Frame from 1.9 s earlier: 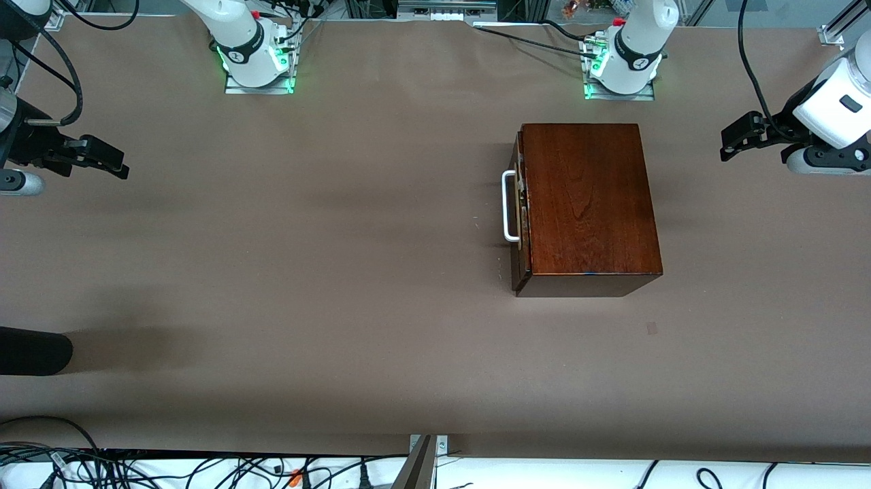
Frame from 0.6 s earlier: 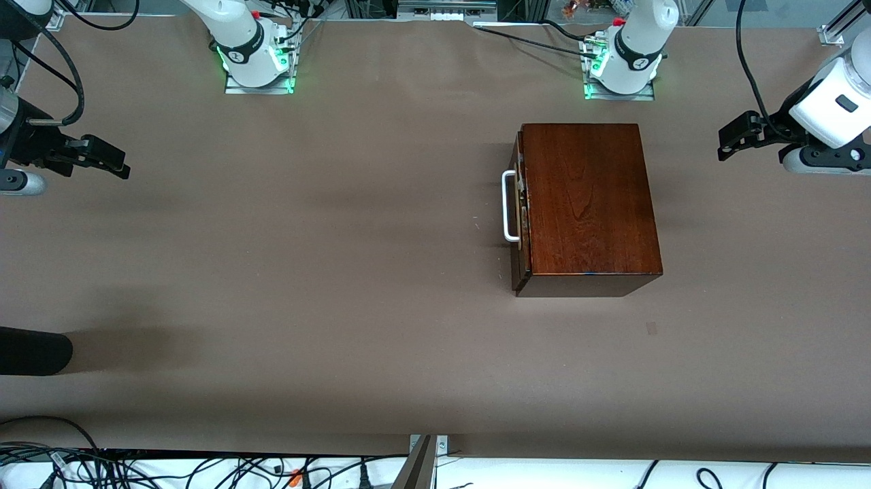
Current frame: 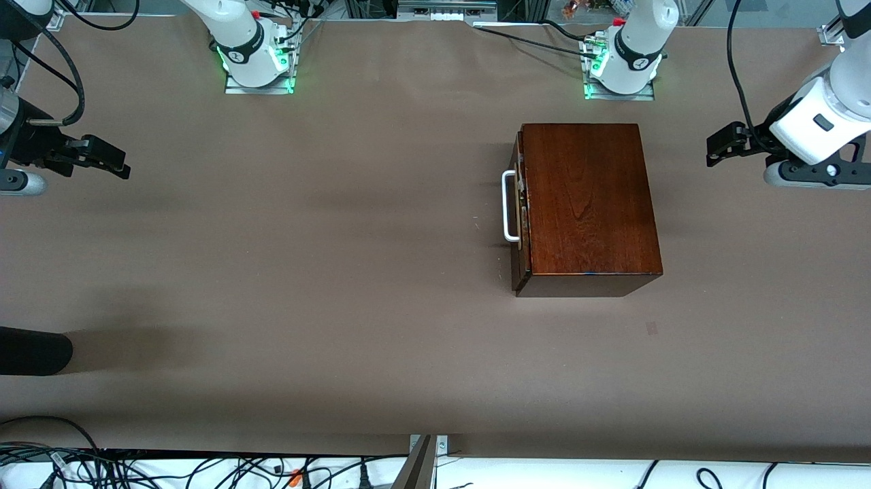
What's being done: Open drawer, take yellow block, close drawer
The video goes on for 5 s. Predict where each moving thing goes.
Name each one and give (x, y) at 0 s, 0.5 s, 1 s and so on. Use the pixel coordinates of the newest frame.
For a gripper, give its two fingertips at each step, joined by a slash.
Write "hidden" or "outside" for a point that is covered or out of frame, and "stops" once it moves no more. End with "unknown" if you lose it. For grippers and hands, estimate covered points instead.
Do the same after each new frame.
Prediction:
robot's left gripper: (710, 161)/(765, 164) (640, 158)/(692, 171) (568, 156)/(613, 178) (534, 173)/(576, 194) (487, 188)/(529, 196) (472, 202)/(511, 200) (474, 204)/(511, 203) (474, 206)/(511, 205) (472, 209)/(509, 208) (469, 210)/(506, 210) (455, 208)/(492, 208)

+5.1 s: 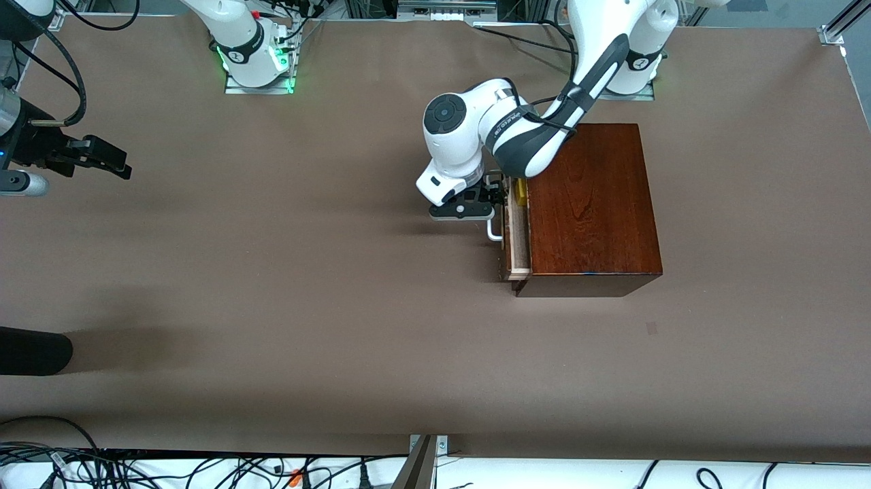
wooden drawer with white handle: (562, 209) (551, 209) (547, 209) (543, 209) stops
yellow block: (528, 190) (519, 190) (514, 190) (511, 190) stops
robot's left gripper: (453, 207)/(490, 207) (441, 204)/(479, 204) (438, 204)/(475, 204) (432, 204)/(470, 204) (429, 200)/(467, 200) (442, 181)/(482, 179) (526, 181)/(576, 180) (650, 187)/(705, 195) (722, 174)/(779, 181) (734, 168)/(792, 173) (738, 166)/(795, 170)
robot's right gripper: (74, 172)/(126, 174) (74, 172)/(126, 174) (74, 172)/(126, 174) (74, 172)/(126, 174) (74, 172)/(127, 174) (74, 172)/(127, 174) (109, 170)/(160, 174) (227, 136)/(268, 160) (376, 111)/(397, 148) (468, 122)/(474, 162) (506, 139)/(510, 175)

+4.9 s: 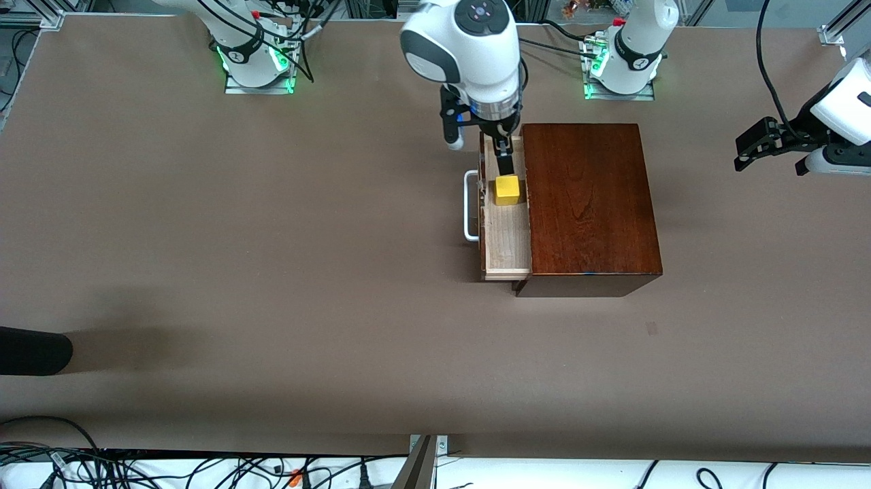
yellow block: (506, 190) (506, 190) (506, 190) (506, 190) (505, 188) (491, 176) (414, 175) (283, 203) (194, 223) (154, 240) (155, 254)
robot's left gripper: (739, 166)/(795, 169) (735, 171)/(792, 175) (735, 170)/(792, 174) (735, 169)/(791, 173) (735, 169)/(791, 173) (734, 168)/(791, 172) (734, 167)/(791, 171) (734, 167)/(790, 171) (734, 167)/(790, 170) (733, 165)/(789, 169) (719, 142)/(774, 153)
robot's right gripper: (502, 135)/(507, 172) (504, 151)/(507, 186) (504, 162)/(507, 196) (504, 169)/(506, 203) (505, 182)/(506, 202) (495, 166)/(495, 189) (409, 165)/(417, 191) (263, 196)/(281, 216) (158, 216)/(182, 226) (132, 239)/(155, 243) (142, 257)/(163, 258)

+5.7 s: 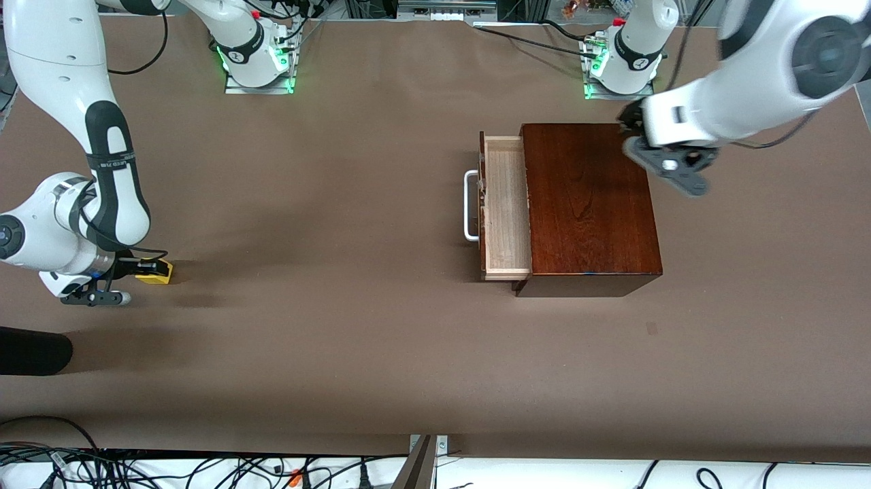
wooden drawer with white handle: (539, 209) (539, 209) (539, 209) (539, 209) (539, 209) (543, 209) (557, 209) (570, 209) (575, 209) stops
robot's left gripper: (623, 132)/(663, 161) (544, 143)/(571, 182) (479, 159)/(486, 201) (457, 169)/(452, 207) (459, 184)/(453, 219) (460, 186)/(454, 221) (477, 187)/(474, 223) (494, 193)/(493, 229) (500, 195)/(500, 232) (489, 183)/(497, 222) (542, 156)/(570, 195)
robot's right gripper: (144, 271)/(164, 272) (147, 271)/(170, 272) (138, 268)/(172, 269) (99, 246)/(137, 242) (86, 209)/(130, 201) (80, 191)/(127, 186) (100, 174)/(150, 172) (92, 161)/(144, 161) (81, 171)/(135, 170) (79, 166)/(131, 169) (74, 162)/(127, 165)

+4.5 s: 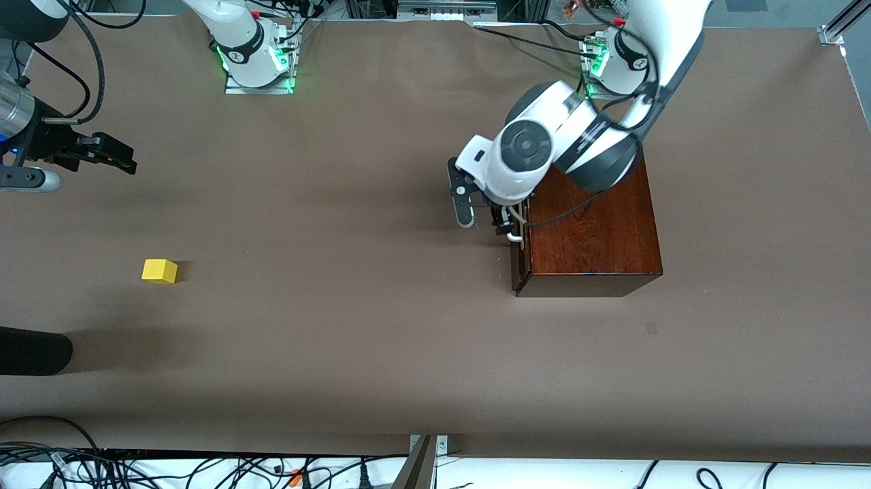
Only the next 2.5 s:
robot's left gripper: (488, 182)/(497, 222) (545, 156)/(573, 195) (646, 165)/(688, 198) (715, 163)/(772, 175) (737, 175)/(794, 178) (734, 174)/(791, 176)

